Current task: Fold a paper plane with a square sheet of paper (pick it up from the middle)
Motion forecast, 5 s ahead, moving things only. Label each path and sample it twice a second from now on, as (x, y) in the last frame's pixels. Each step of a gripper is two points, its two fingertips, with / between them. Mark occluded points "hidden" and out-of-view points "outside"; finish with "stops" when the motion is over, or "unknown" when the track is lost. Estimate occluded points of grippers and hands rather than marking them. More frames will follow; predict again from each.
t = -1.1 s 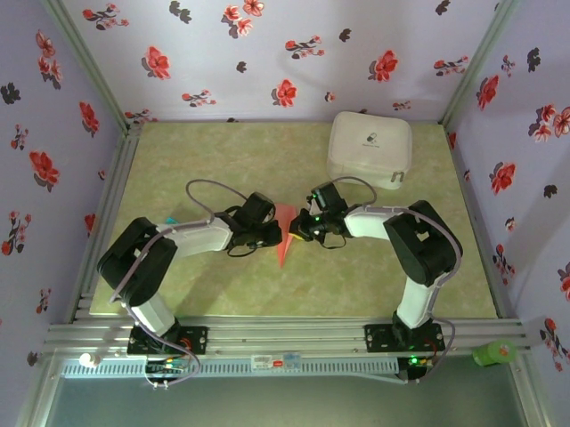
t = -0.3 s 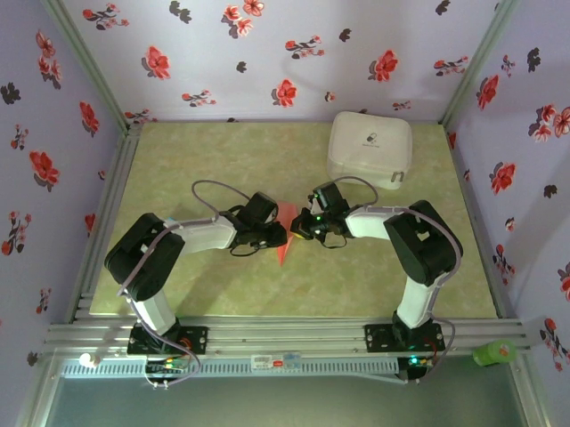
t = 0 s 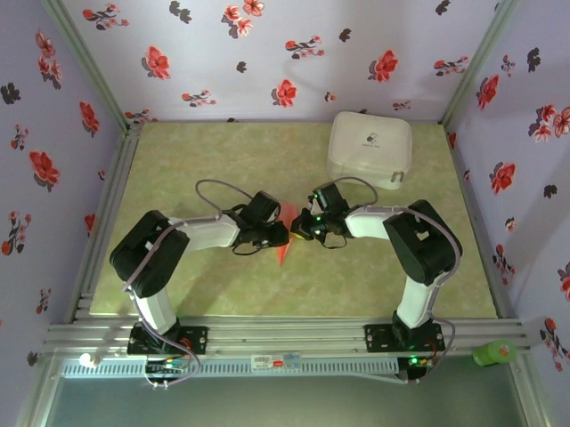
robot's left gripper: (283, 240)/(287, 239) (285, 241)/(286, 241) (275, 237)/(276, 237) (275, 235)/(275, 235) (276, 236)/(279, 236) (276, 235)/(277, 235) (273, 234)/(277, 234) (272, 234)/(281, 233) (269, 234)/(280, 232) (269, 235)/(279, 232) (269, 229)/(281, 226)
robot's right gripper: (291, 231)/(292, 231) (291, 231)/(292, 232) (305, 219)/(312, 224) (310, 222)/(316, 227) (310, 222)/(317, 227) (311, 222)/(318, 228) (311, 221)/(318, 226) (313, 222)/(320, 227) (315, 221)/(322, 226) stops

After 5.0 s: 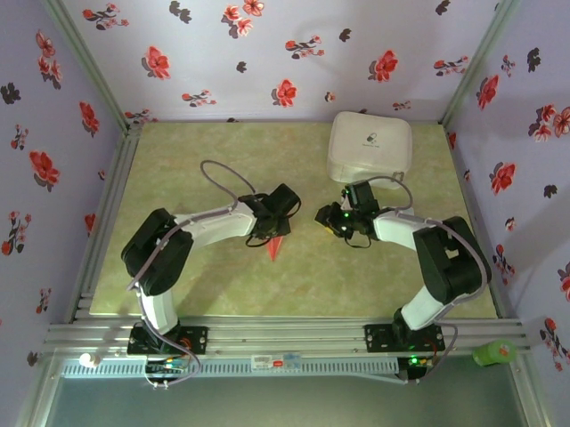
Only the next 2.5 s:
robot's left gripper: (269, 229)/(281, 227) (234, 205)/(259, 202) (156, 212)/(189, 204) (156, 205)/(187, 202) (152, 201)/(182, 197) (152, 200)/(183, 196)
robot's right gripper: (317, 219)/(324, 225) (357, 185)/(382, 191) (379, 199)/(406, 202) (383, 203)/(410, 207) (384, 195)/(413, 200) (384, 195)/(413, 200)

